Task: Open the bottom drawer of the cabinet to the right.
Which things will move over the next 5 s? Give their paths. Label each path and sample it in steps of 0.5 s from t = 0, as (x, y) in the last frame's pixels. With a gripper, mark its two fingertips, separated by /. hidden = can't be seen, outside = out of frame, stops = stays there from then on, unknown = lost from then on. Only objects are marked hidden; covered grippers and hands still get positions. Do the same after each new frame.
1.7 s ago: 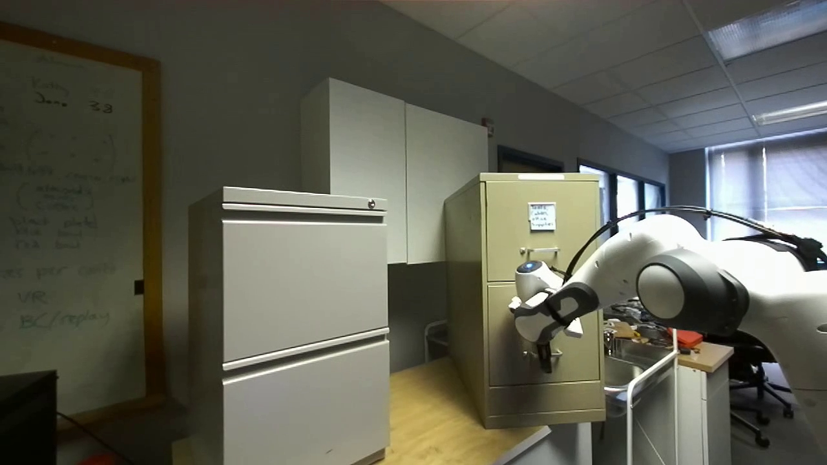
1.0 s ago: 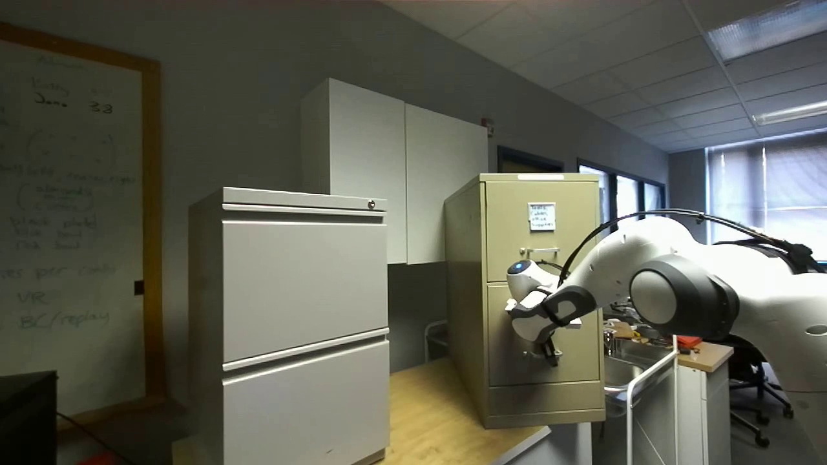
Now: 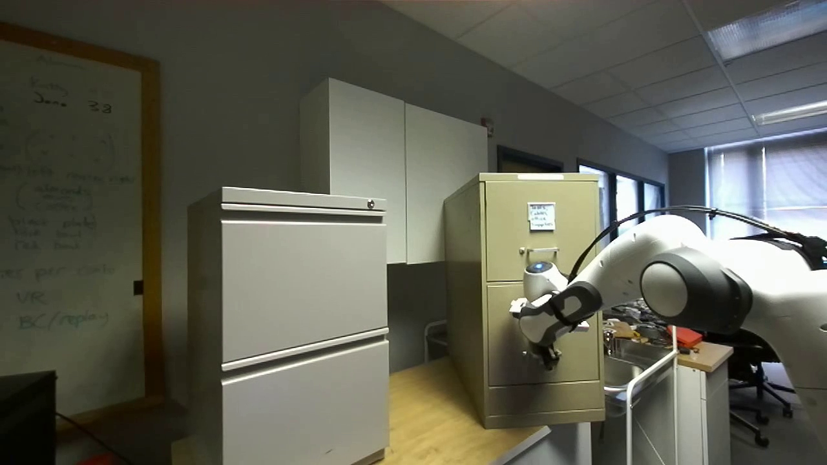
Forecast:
gripper: (545, 361)/(549, 369) (542, 362)/(548, 370) (545, 359)/(551, 367) (544, 354)/(551, 361) (547, 353)/(556, 359) (560, 350)/(568, 356) (565, 349)/(573, 354) (598, 373)/(604, 377) (592, 375)/(599, 381) (559, 372)/(557, 377) (524, 358)/(516, 369)

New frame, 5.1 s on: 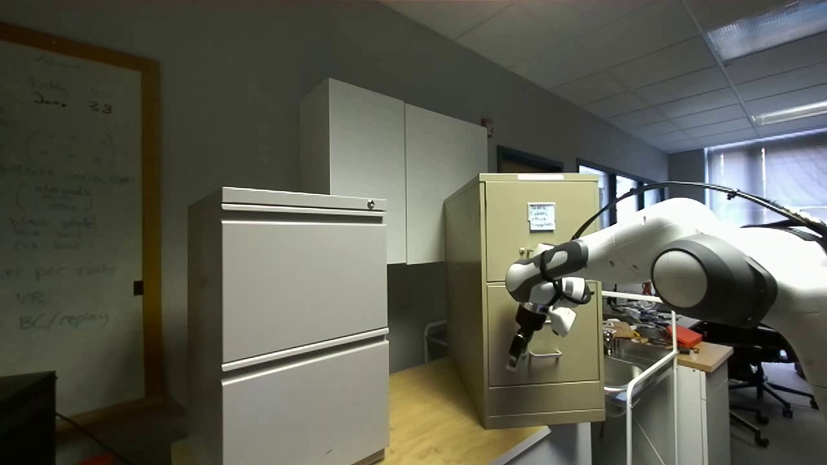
gripper: (522, 352)/(513, 365) (533, 345)/(523, 364) (569, 340)/(560, 363) (567, 343)/(555, 364) (548, 349)/(535, 370) (544, 357)/(533, 378) (546, 357)/(538, 374) (548, 356)/(545, 364) (547, 356)/(546, 360) stops

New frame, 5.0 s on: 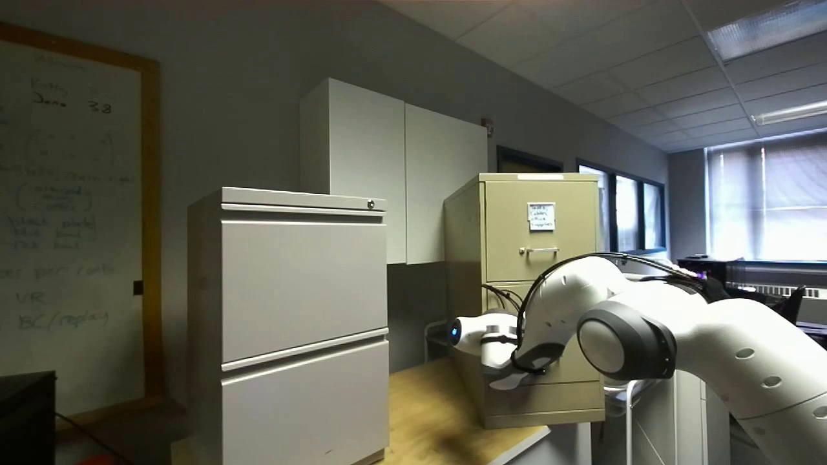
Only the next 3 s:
olive-green metal file drawer: (543, 333) (543, 333) (544, 335) (550, 339) (556, 344) (563, 350) (570, 355)
gripper: (549, 355)/(550, 359) (550, 355)/(550, 358) (551, 355)/(552, 359) (556, 360)/(557, 364) (565, 367)/(566, 371) (576, 376)/(577, 380) (588, 385)/(590, 390)

